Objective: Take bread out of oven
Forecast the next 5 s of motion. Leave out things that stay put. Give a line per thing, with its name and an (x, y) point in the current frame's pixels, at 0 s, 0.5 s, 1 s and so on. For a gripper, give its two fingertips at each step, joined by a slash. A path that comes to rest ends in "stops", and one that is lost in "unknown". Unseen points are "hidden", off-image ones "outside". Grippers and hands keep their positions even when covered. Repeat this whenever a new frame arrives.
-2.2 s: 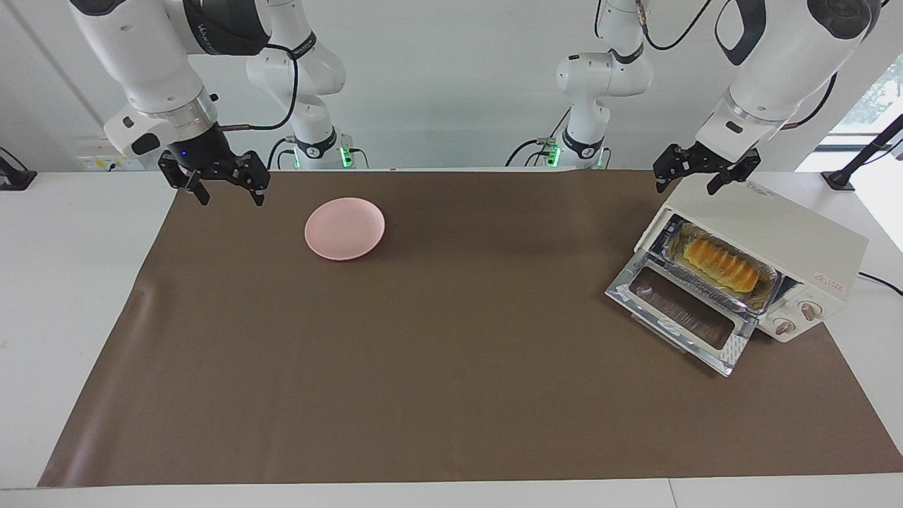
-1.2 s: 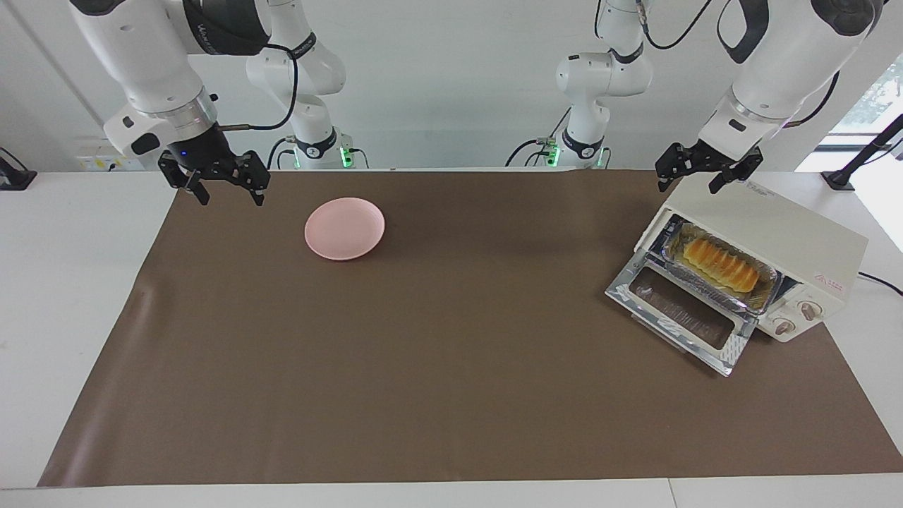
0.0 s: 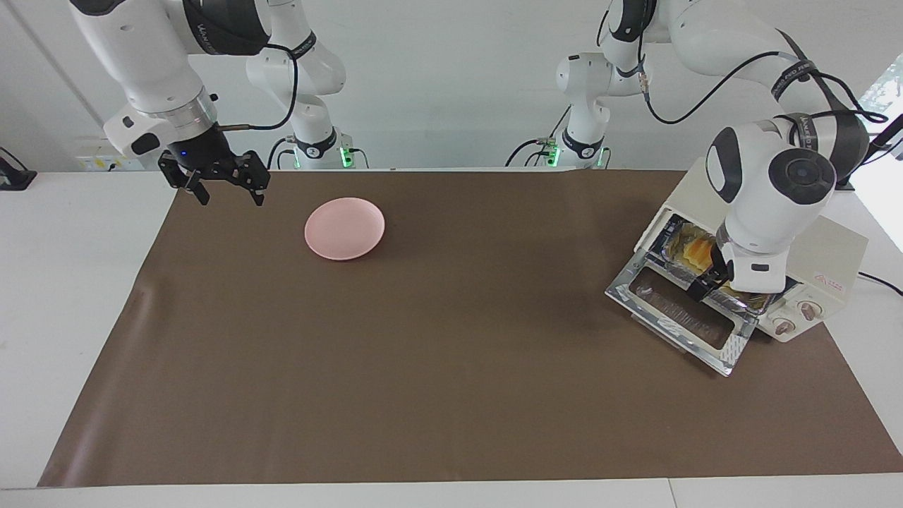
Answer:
foil tray: (721, 265) (721, 265) (721, 265) (721, 265) (721, 267) (679, 278) (582, 285) (493, 278) (454, 267) (443, 261) (436, 258)
golden ridged bread: (721, 264) (721, 264) (721, 264) (721, 264) (721, 265) (681, 277) (586, 286) (494, 281) (456, 271) (447, 266) (442, 264)
robot's left gripper: (699, 297)/(732, 270) (696, 309)/(721, 279) (692, 308)/(714, 280) (693, 304)/(708, 286) (700, 293)/(701, 292) (667, 302)/(668, 302) (555, 297)/(556, 297) (451, 289)/(452, 289) (420, 278)/(421, 278) (404, 264)/(405, 264) (405, 265)/(406, 265)

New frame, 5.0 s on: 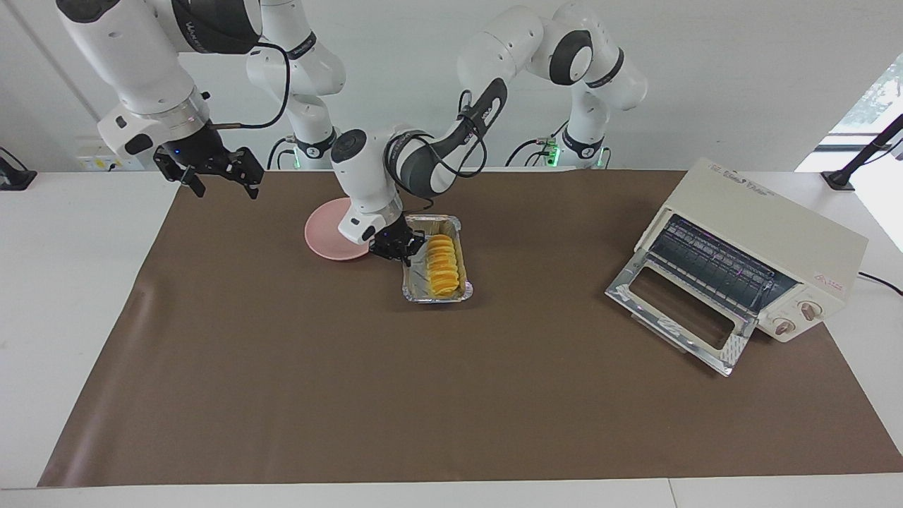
foil tray: (436, 258) (436, 261) (435, 263) (433, 264) (432, 264) (432, 264) (432, 264) (433, 265) (424, 270) (368, 282) (319, 289)
golden ridged bread: (442, 264) (442, 266) (442, 269) (442, 270) (442, 270) (442, 270) (442, 270) (443, 270) (433, 276) (379, 288) (333, 295)
robot's left gripper: (405, 265)/(406, 265) (405, 268)/(406, 268) (403, 268)/(409, 267) (406, 272)/(443, 263) (534, 262)/(574, 244) (673, 211)/(716, 202) (649, 188)/(693, 184) stops
robot's right gripper: (203, 193)/(253, 195) (222, 207)/(273, 207) (242, 211)/(291, 211) (245, 214)/(293, 213) (280, 228)/(325, 225) (366, 251)/(407, 246) (388, 267)/(425, 268) (398, 270)/(420, 272) (407, 277)/(408, 277) (335, 289)/(335, 289) (292, 294)/(293, 294)

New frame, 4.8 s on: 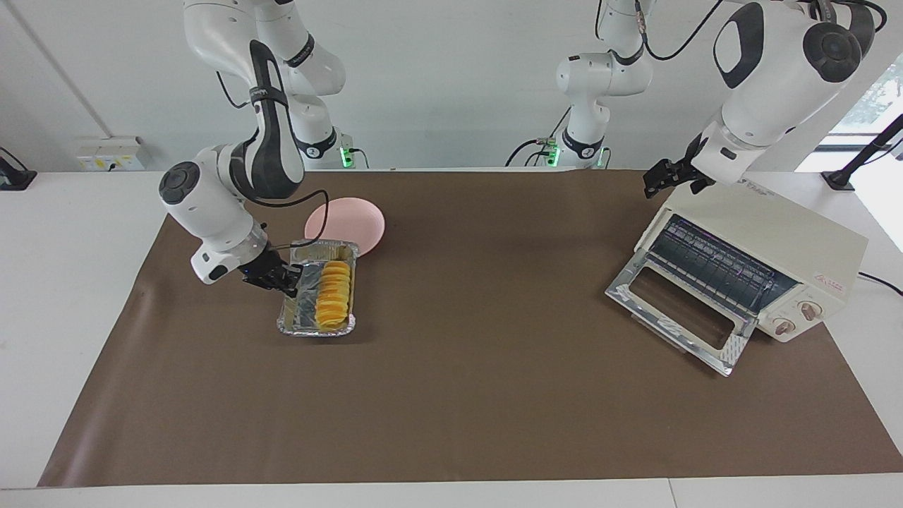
golden ridged bread: (333, 294) (333, 298) (334, 301) (334, 307) (334, 308) (334, 308) (334, 307) (330, 301) (321, 282) (332, 229) (347, 218)
robot's left gripper: (651, 194)/(694, 190) (651, 194)/(694, 190) (651, 194)/(694, 190) (651, 194)/(694, 190) (651, 194)/(694, 190) (651, 194)/(694, 190) (651, 194)/(694, 190) (651, 194)/(694, 190) (651, 194)/(694, 190) (653, 197)/(696, 193) (671, 196)/(718, 192)
robot's right gripper: (293, 294)/(294, 294) (292, 297)/(293, 297) (294, 301)/(294, 301) (283, 302)/(305, 301) (290, 293)/(328, 293) (308, 295)/(343, 295) (318, 297)/(343, 297) (328, 298)/(332, 298) (315, 273)/(318, 273) (330, 212)/(333, 212) (344, 201)/(346, 201)

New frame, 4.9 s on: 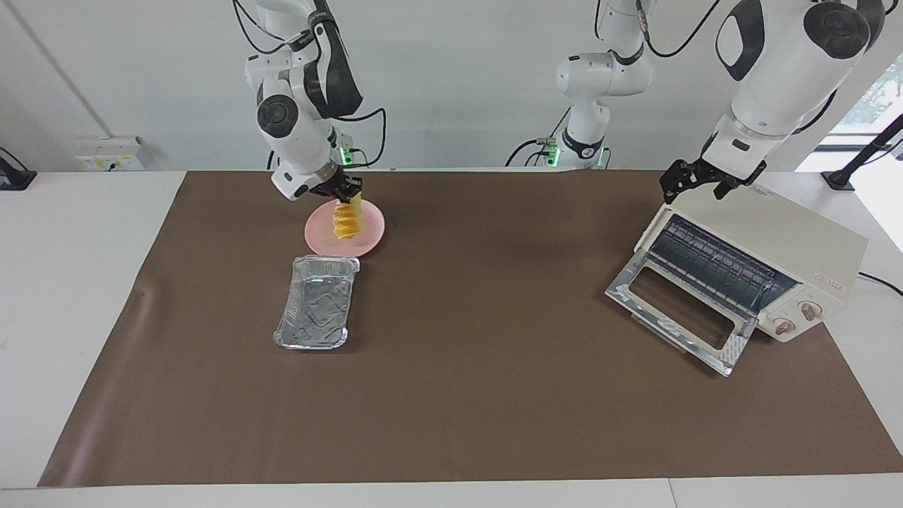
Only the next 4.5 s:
robot's right gripper: (344, 201)/(347, 201) (343, 210)/(345, 210) (344, 221)/(346, 221) (320, 220)/(343, 221) (253, 173)/(295, 176) (208, 158)/(257, 160) (193, 177)/(243, 180) (179, 172)/(228, 178) (173, 172)/(222, 178) (168, 172)/(217, 178)

